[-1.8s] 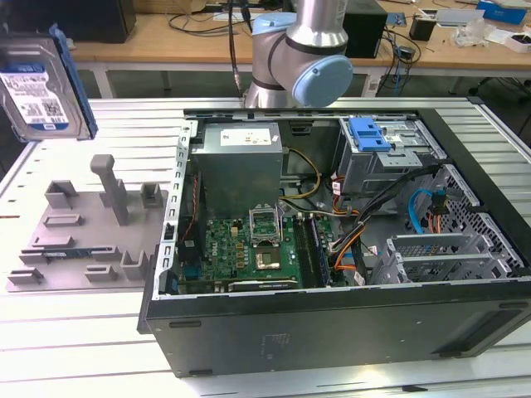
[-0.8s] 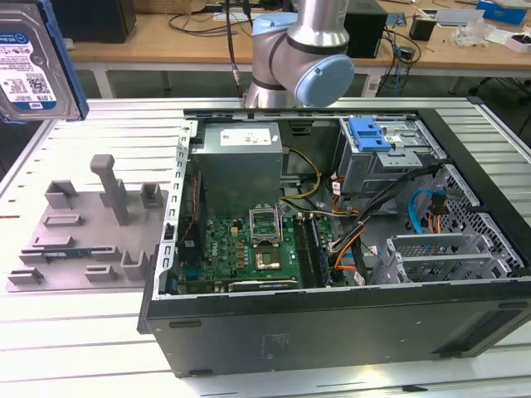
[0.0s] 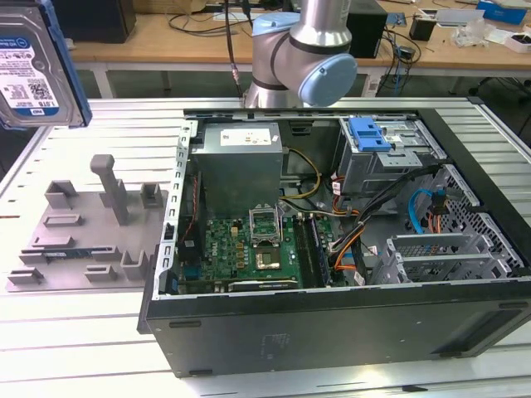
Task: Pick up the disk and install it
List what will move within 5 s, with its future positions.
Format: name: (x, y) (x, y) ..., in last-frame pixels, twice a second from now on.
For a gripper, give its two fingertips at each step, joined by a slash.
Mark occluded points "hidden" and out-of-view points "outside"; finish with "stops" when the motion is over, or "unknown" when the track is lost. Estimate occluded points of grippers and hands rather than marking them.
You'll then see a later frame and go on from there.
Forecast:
hard disk in blue caddy: (23, 66) (31, 73) (36, 77) (45, 81) (61, 88) (79, 94) (98, 100) (117, 105) (141, 112) (165, 118) (196, 124)
gripper: outside outside (1, 45)/outside (12, 49)/(0, 60) (31, 55)/(20, 66) (52, 60)/(42, 72) (73, 66)/(64, 78) (92, 71)/(84, 84) (111, 76)/(104, 89) (139, 82)/(134, 96) (175, 88)/(172, 103)

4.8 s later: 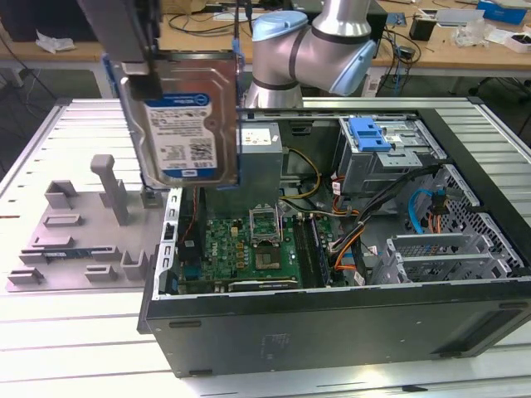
hard disk in blue caddy: (179, 121) (222, 128) (263, 134) (301, 140) (333, 145) (360, 153) (369, 157) (374, 159) (375, 158) (381, 157) (390, 156)
gripper: (157, 86)/(153, 100) (194, 90)/(192, 105) (230, 94)/(231, 110) (267, 100)/(270, 116) (299, 105)/(304, 122) (328, 112)/(335, 130) (340, 118)/(348, 137) (340, 118)/(348, 137) (340, 118)/(348, 137) (348, 115)/(357, 133) (355, 114)/(364, 132)

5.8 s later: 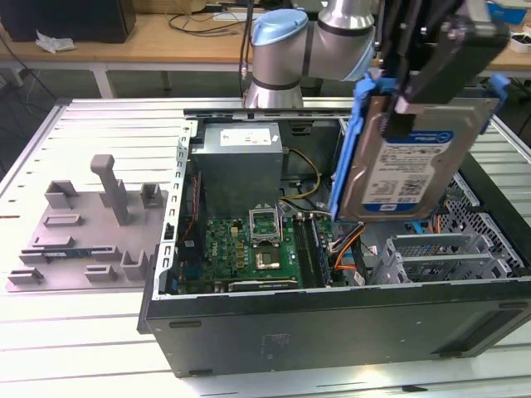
hard disk in blue caddy: (412, 156) (459, 156) (481, 159) (495, 162) (495, 162) (493, 162) (492, 162) (491, 162) (493, 162) (495, 163) (497, 163)
gripper: (383, 113)/(392, 131) (425, 113)/(438, 130) (460, 116)/(475, 134) (468, 118)/(483, 136) (468, 118)/(483, 136) (467, 119)/(482, 137) (466, 119)/(481, 137) (465, 119)/(480, 137) (465, 119)/(480, 137) (465, 119)/(480, 137) (470, 120)/(485, 138)

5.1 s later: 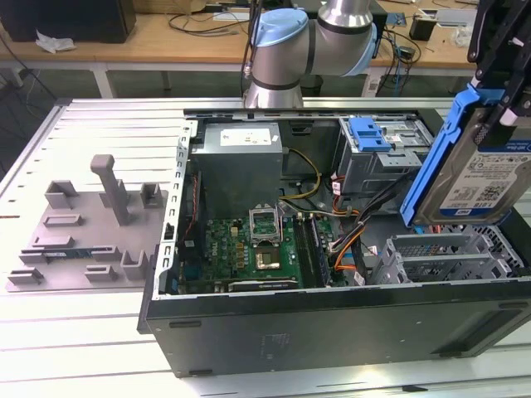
hard disk in blue caddy: (498, 163) (499, 165) (500, 166) (499, 166) (497, 167) (496, 168) (496, 170) (497, 172) (497, 175) (497, 177) (498, 179)
gripper: (470, 120)/(485, 139) (473, 122)/(488, 141) (473, 123)/(488, 141) (471, 123)/(486, 142) (469, 124)/(485, 142) (468, 125)/(484, 143) (468, 127)/(484, 145) (469, 129)/(485, 148) (470, 133)/(486, 152) (470, 135)/(486, 155) (470, 138)/(486, 157)

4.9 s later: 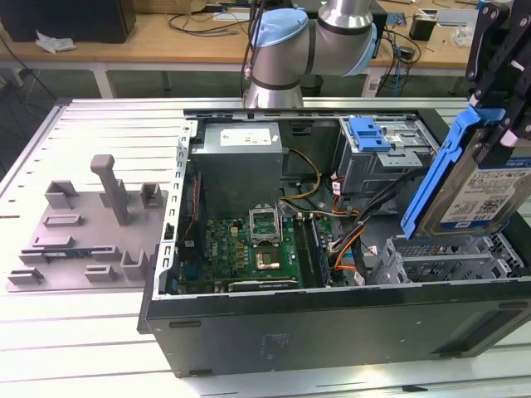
hard disk in blue caddy: (498, 179) (497, 180) (497, 181) (496, 182) (495, 182) (494, 182) (493, 183) (492, 183) (491, 184) stops
gripper: (470, 137)/(486, 157) (469, 139)/(485, 158) (469, 139)/(485, 159) (468, 141)/(484, 160) (467, 142)/(483, 161) (466, 141)/(481, 161) (465, 142)/(480, 161) (464, 143)/(479, 162) (463, 144)/(478, 163) stops

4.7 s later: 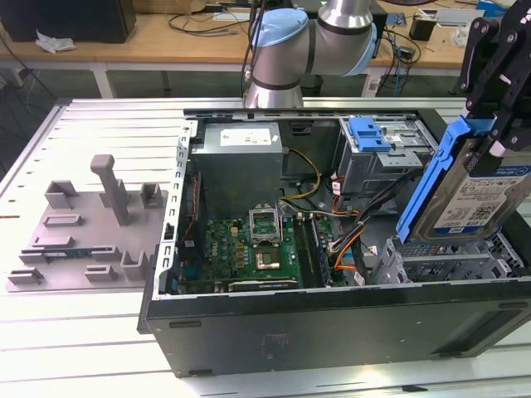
hard disk in blue caddy: (490, 187) (490, 189) (490, 190) (488, 194) (486, 198) (482, 204) (478, 209) (475, 215) (473, 218) (470, 221) (469, 223)
gripper: (463, 146)/(477, 166) (463, 148)/(478, 168) (462, 150)/(477, 169) (461, 151)/(476, 171) (458, 160)/(472, 179) (454, 170)/(468, 189) (453, 173)/(466, 193) (451, 177)/(464, 197) (449, 181)/(461, 201) (447, 185)/(459, 204) (445, 189)/(456, 209)

